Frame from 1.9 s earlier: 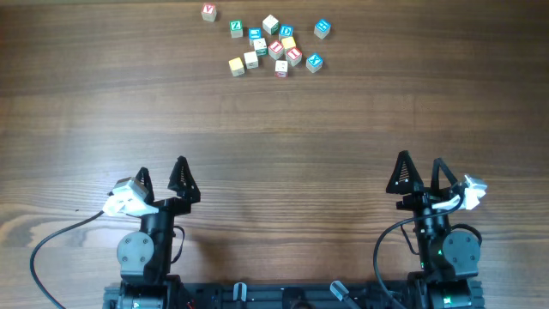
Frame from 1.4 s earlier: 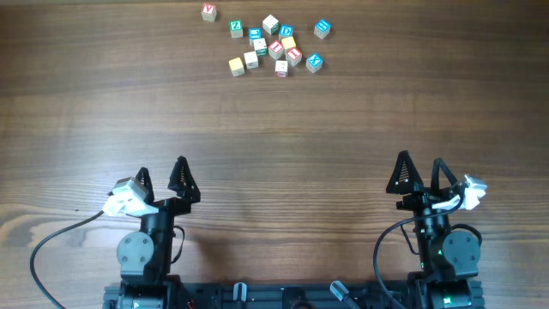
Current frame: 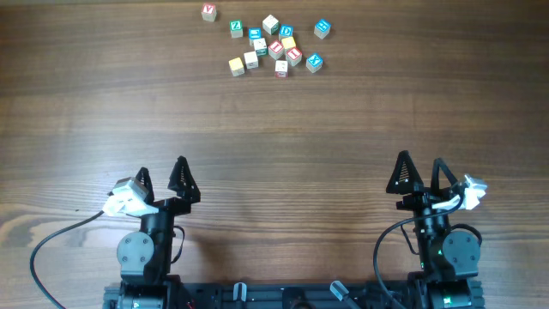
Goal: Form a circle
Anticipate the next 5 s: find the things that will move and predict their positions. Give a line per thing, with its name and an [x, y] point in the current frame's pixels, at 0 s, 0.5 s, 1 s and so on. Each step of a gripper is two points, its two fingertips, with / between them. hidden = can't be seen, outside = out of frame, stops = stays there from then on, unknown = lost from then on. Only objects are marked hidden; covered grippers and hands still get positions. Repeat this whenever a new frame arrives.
robot's left gripper: [146, 169]/[181, 158] [146, 169]/[181, 158] [146, 169]/[181, 158] [146, 169]/[181, 158] [146, 169]/[181, 158] [127, 156]/[167, 150] [70, 149]/[125, 148] outside [154, 5]/outside [193, 8]/[193, 8] [202, 17]/[202, 17]

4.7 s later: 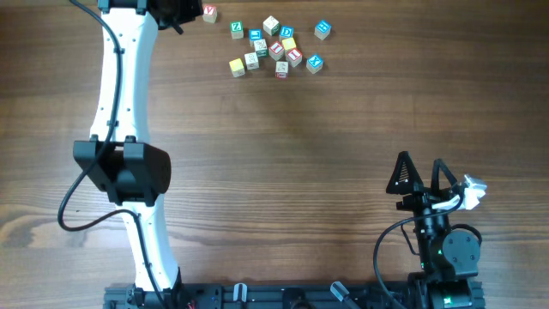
white block with green side: [260, 47] [260, 47] [260, 47] [260, 47] [260, 47] [260, 47] [260, 47] hidden hidden hidden [235, 87]
robot's left gripper: [194, 10]/[194, 10] [204, 20]/[204, 20] [208, 21]/[208, 21] [212, 29]/[213, 29] [241, 42]/[246, 41] [234, 43]/[258, 38] [253, 40]/[267, 39] [254, 44]/[267, 42] [258, 43]/[263, 42] [238, 16]/[246, 15] [233, 85]/[240, 84]

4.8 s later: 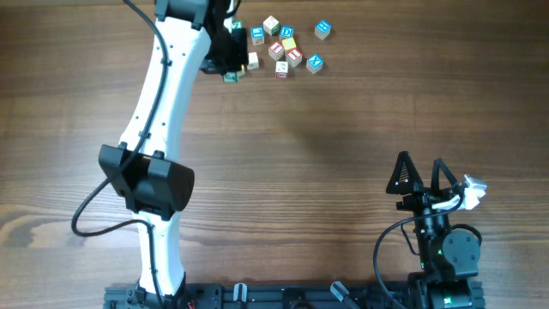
white block with green side: [230, 74] [244, 106] [246, 108] [249, 111] [250, 118] [251, 118] [255, 125] stops
robot's left gripper: [228, 70]/[236, 70] [243, 102]/[250, 101] [247, 104]/[255, 103] [247, 103]/[256, 103] [247, 113]/[255, 112] [245, 115]/[257, 114] [250, 126]/[266, 126] [249, 127]/[259, 126] [241, 130]/[265, 128] [223, 75]/[244, 70] [217, 51]/[218, 51]

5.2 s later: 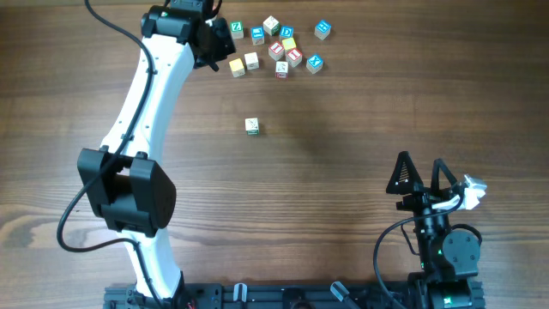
robot's left gripper: [216, 50]/[219, 50] [220, 23]/[220, 23] [235, 39]/[235, 39] [251, 34]/[251, 34] [241, 41]/[241, 41] [235, 41]/[236, 41] [235, 45]/[235, 45] [225, 3]/[230, 2] [226, 20]/[233, 19] [226, 25]/[233, 24] [253, 21]/[261, 20]

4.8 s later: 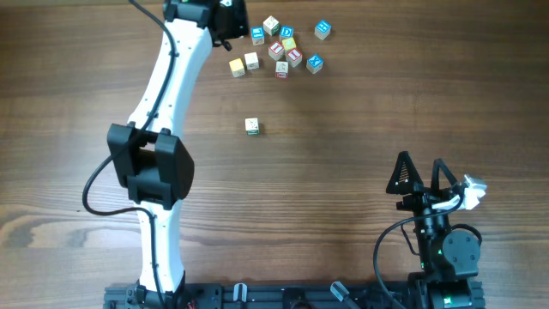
robot's left gripper: [235, 25]/[237, 24] [254, 36]/[273, 36] [235, 49]/[254, 47] [241, 62]/[258, 60] [251, 66]/[251, 66] [233, 66]/[238, 65] [228, 55]/[248, 50] [238, 50]/[263, 45] [238, 46]/[266, 41] [239, 51]/[266, 45] [242, 52]/[262, 48]

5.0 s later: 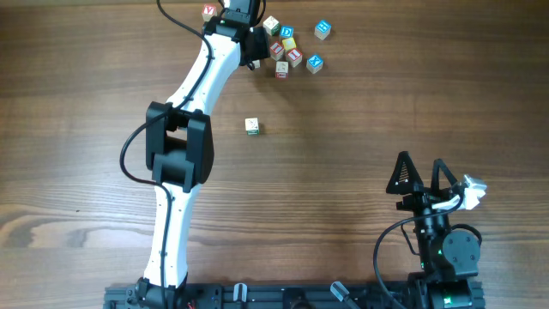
plain white block: [253, 61] hidden hidden [244, 77] [259, 99] hidden hidden hidden hidden [272, 107] [272, 107]
robot's left gripper: [242, 52]/[262, 48] [245, 62]/[259, 60] [244, 64]/[254, 62] [236, 74]/[249, 70] [261, 97]/[273, 94] [265, 105]/[275, 103] [273, 106]/[282, 105] [269, 109]/[281, 107] [253, 104]/[289, 99] [227, 69]/[266, 58] [227, 69]/[266, 58]

